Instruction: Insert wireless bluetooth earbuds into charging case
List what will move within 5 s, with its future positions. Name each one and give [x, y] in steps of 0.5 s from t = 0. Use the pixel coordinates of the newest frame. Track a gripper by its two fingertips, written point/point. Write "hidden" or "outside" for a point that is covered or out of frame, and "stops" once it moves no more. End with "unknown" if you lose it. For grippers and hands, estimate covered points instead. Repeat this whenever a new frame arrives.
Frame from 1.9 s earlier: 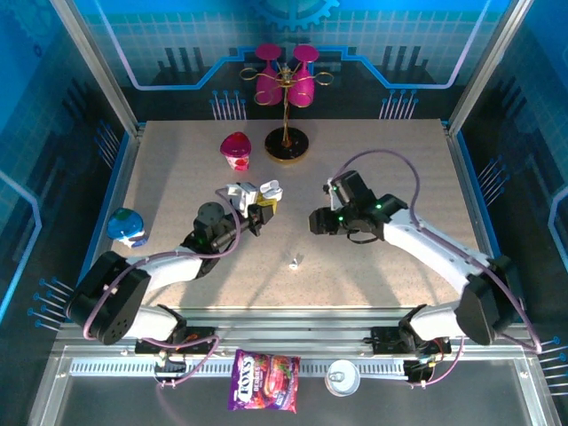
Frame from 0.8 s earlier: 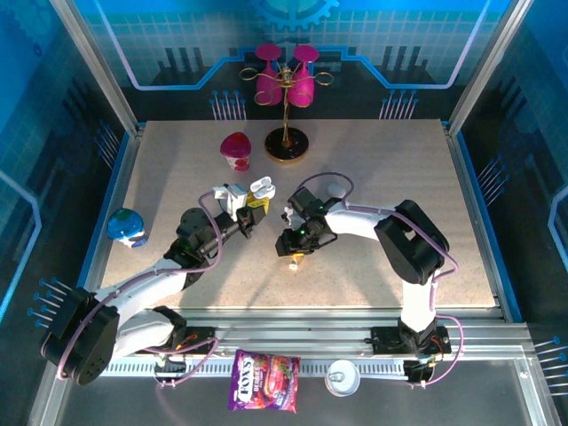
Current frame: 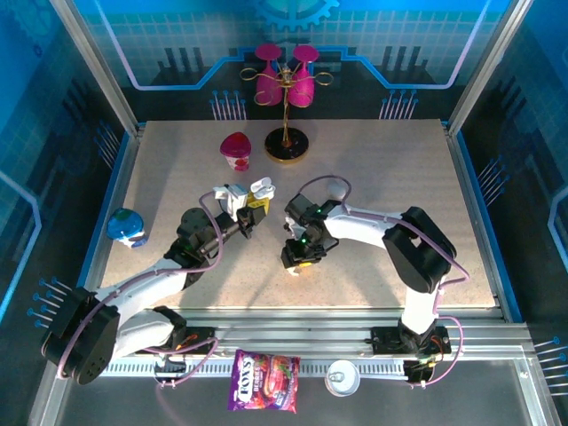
white earbud charging case: [263, 190] [259, 189] [256, 188] [255, 188] [255, 188] [256, 188] [265, 189] [281, 191] [294, 193] stops
white wireless earbud: [293, 269] [293, 269] [293, 270] [293, 270] [292, 269] [298, 263] [314, 236] [306, 212] [300, 192] hidden hidden
robot's left gripper: [262, 192]/[267, 196] [253, 190]/[258, 194] [253, 192]/[258, 195] [254, 192]/[258, 196] [253, 192]/[258, 196] [254, 192]/[259, 196] [267, 194]/[271, 197] [290, 201]/[294, 205] [295, 196]/[299, 200] [293, 195]/[297, 199] [299, 195]/[303, 199]
robot's right gripper: [288, 264]/[299, 263] [282, 268]/[294, 263] [288, 271]/[297, 265] [286, 270]/[295, 264] [287, 269]/[295, 264] [293, 263]/[300, 260] [310, 228]/[318, 228] [306, 199]/[313, 199] [300, 189]/[306, 189] [299, 186]/[306, 186] [291, 184]/[298, 184]

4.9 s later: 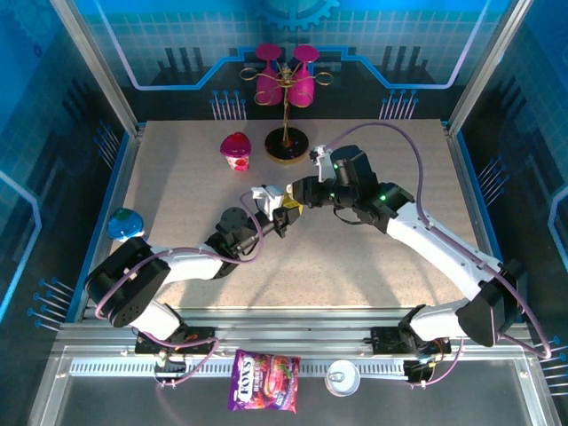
robot's right gripper: [293, 185]/[300, 184] [289, 179]/[296, 178] [286, 180]/[293, 179] [286, 179]/[295, 178] [292, 176]/[303, 173] [296, 180]/[305, 175] [292, 193]/[299, 189] [291, 195]/[296, 192] [292, 193]/[295, 192] [296, 185]/[299, 184] [290, 181]/[292, 181]

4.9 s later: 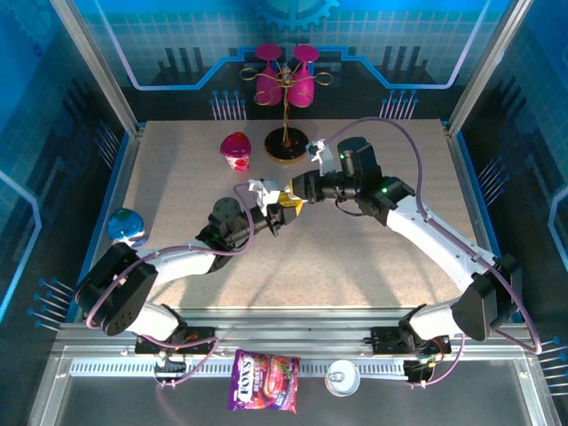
white earbud charging case: [297, 193] [293, 193] [290, 193] [287, 193] stops
robot's left gripper: [299, 195]/[302, 199] [297, 191]/[300, 195] [287, 195]/[291, 198] [287, 197]/[290, 201] [286, 197]/[290, 202] stops
robot's right gripper: [290, 182]/[292, 181] [296, 176]/[298, 176] [340, 202]/[343, 202] [353, 239]/[356, 241] [354, 239]/[366, 244] [349, 228]/[365, 227] [348, 244]/[360, 240] [348, 249]/[357, 245] stops

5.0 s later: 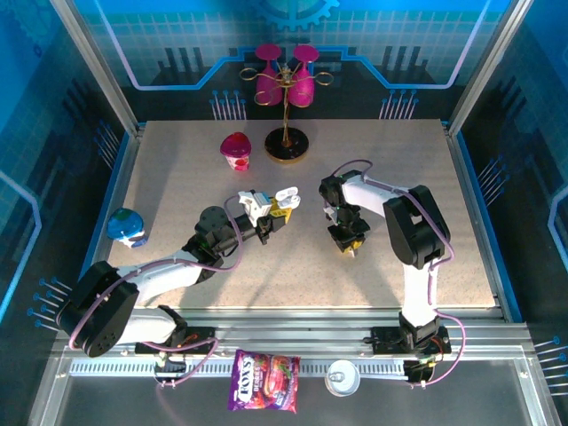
white wireless earbud: [351, 252] [348, 238] [326, 217] [299, 196] [290, 201] [289, 200] hidden hidden hidden hidden hidden
robot's right gripper: [349, 249]/[354, 247] [347, 238]/[352, 236] [326, 203]/[330, 202] [305, 190]/[308, 188] [290, 194]/[294, 191] [289, 192]/[292, 190] [286, 191]/[289, 189] [284, 193]/[287, 191] [287, 194]/[291, 191] [286, 195]/[293, 189] [286, 195]/[307, 177]

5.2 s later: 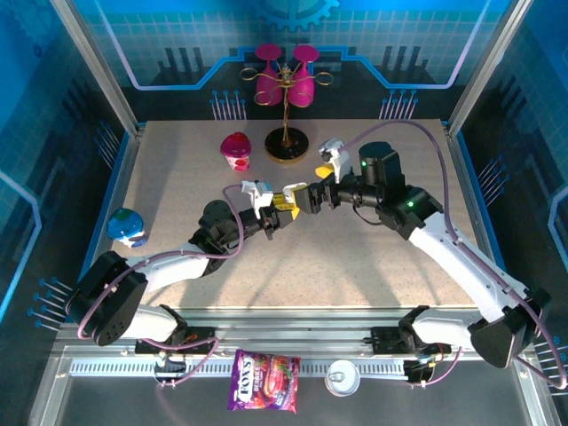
white earbud charging case: [296, 193] [296, 193] [296, 193] [297, 196] [299, 200] [301, 205] [300, 206] [298, 207] [298, 207] [301, 203] [322, 188]
white wireless earbud: hidden hidden [290, 200] [294, 201] [302, 203] [306, 207] hidden hidden hidden hidden hidden
robot's left gripper: [297, 198]/[299, 202] [297, 198]/[300, 202] [297, 198]/[300, 203] [297, 199]/[299, 203] [299, 201]/[302, 205] [301, 205]/[303, 211] [300, 204]/[302, 209] [298, 205]/[299, 210] [300, 206]/[300, 211] [297, 196]/[299, 212] [277, 192]/[294, 217]
robot's right gripper: [293, 187]/[317, 171] [294, 193]/[315, 180] [293, 196]/[306, 188] [297, 193]/[313, 186] [300, 186]/[319, 178] [299, 187]/[321, 184] [303, 193]/[325, 189] [306, 205]/[319, 192] [304, 209]/[308, 201] [306, 204]/[308, 200] [327, 186]/[332, 186]

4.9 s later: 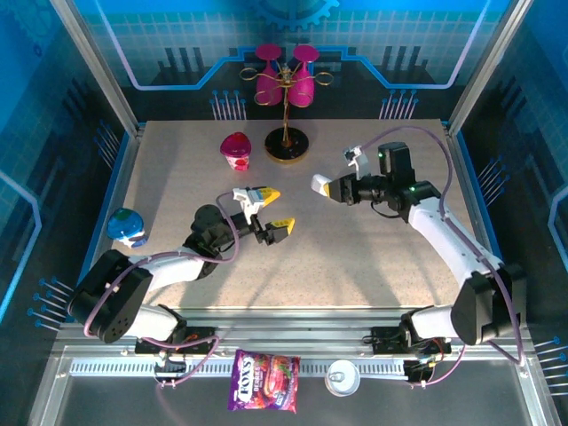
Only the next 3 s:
white earbud charging case: [322, 185] [324, 206] [326, 215] stops
robot's left gripper: [280, 191]/[294, 216] [274, 199]/[294, 224] [274, 202]/[293, 227] [236, 184]/[265, 199] [193, 193]/[224, 198] [189, 196]/[218, 199] [187, 193]/[216, 195]
robot's right gripper: [326, 186]/[331, 184] [325, 206]/[329, 207] [329, 213]/[340, 218] [349, 191]/[373, 196] [369, 199]/[400, 198] stops

